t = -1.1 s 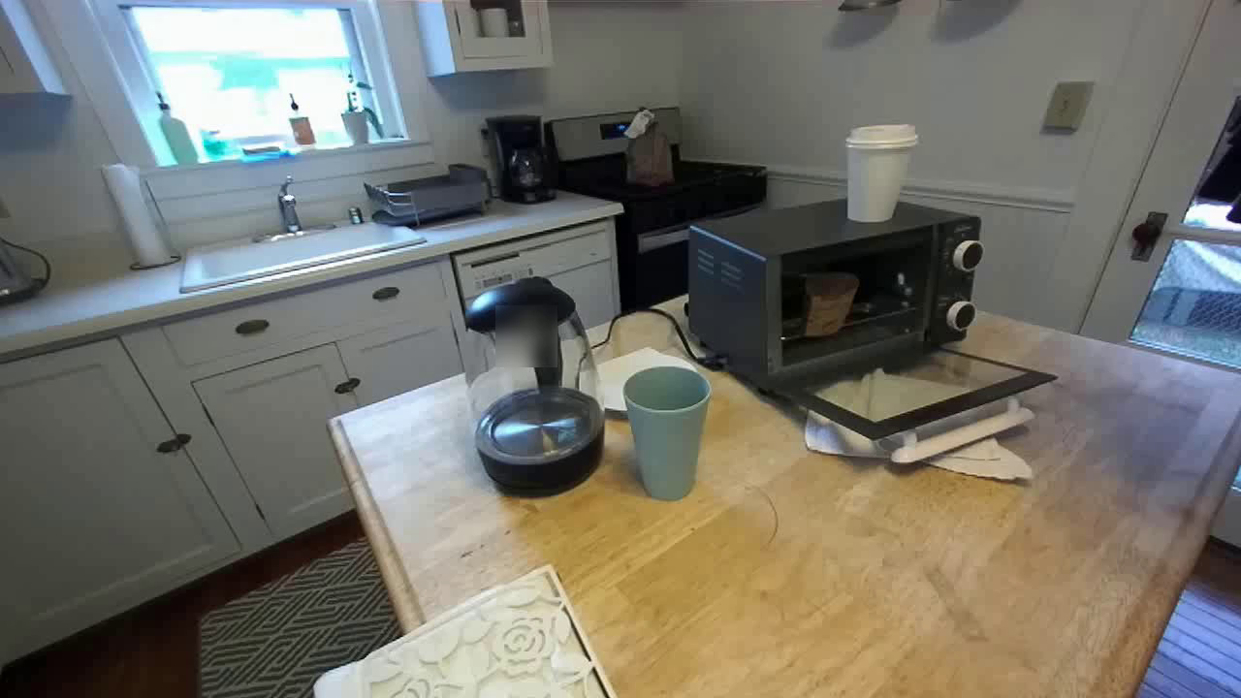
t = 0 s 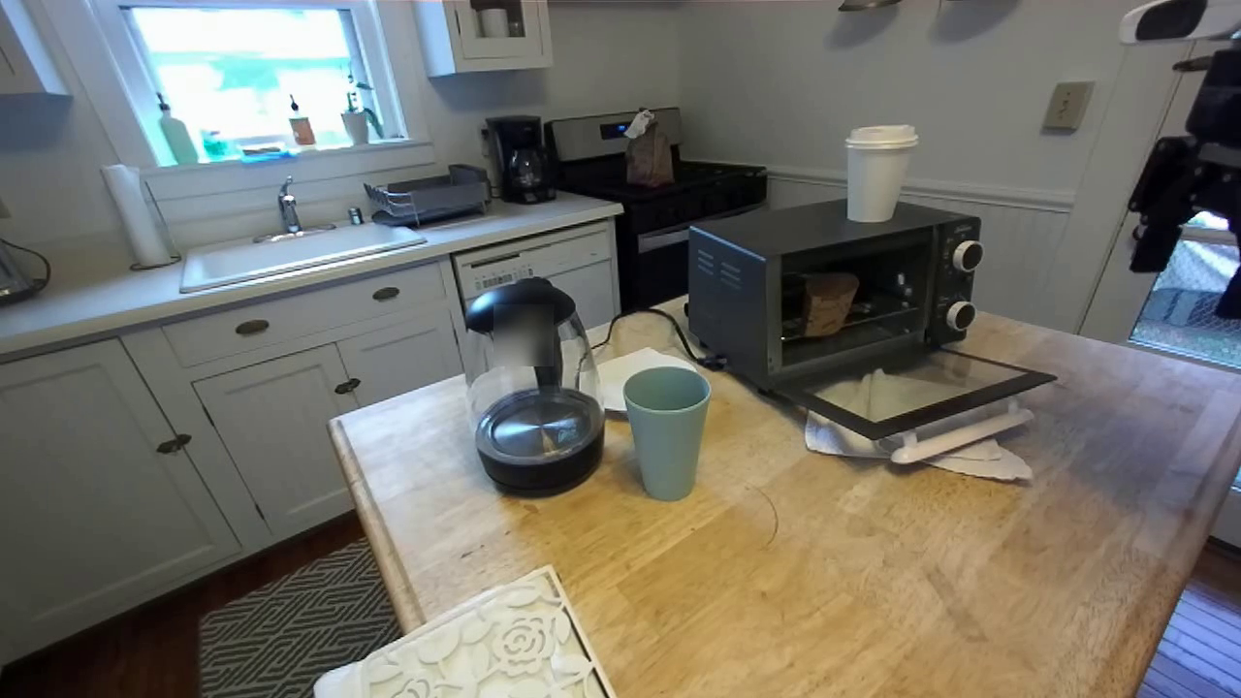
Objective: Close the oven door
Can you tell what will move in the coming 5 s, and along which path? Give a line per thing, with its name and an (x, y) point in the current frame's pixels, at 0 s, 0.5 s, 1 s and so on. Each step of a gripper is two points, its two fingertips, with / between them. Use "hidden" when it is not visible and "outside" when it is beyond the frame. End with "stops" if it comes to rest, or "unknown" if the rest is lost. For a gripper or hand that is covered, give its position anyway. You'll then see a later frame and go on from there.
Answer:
gripper: (1148, 271)/(1228, 314) (1124, 280)/(1204, 326) (1063, 265)/(1135, 319) (1058, 279)/(1131, 332) (978, 310)/(1037, 368) (981, 358)/(1046, 416) (979, 375)/(1046, 432) (955, 361)/(1017, 424) (946, 352)/(997, 418) (933, 364)/(981, 431) (934, 361)/(980, 428)

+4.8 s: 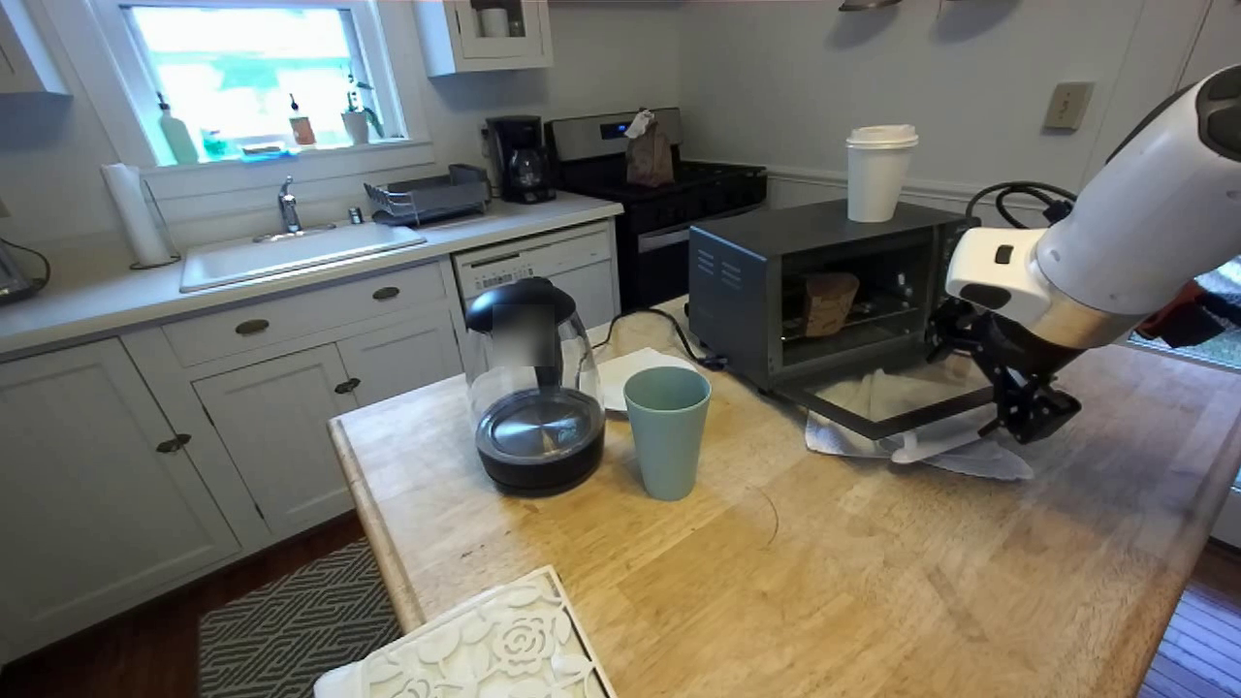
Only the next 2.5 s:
toaster oven glass door: (911, 392) (911, 392) (911, 392) (906, 374) (888, 335) (865, 306)
gripper: (934, 364)/(981, 431) (933, 358)/(975, 425) (928, 352)/(966, 418) (918, 317)/(951, 384) (896, 226)/(918, 294) (870, 124)/(882, 201)

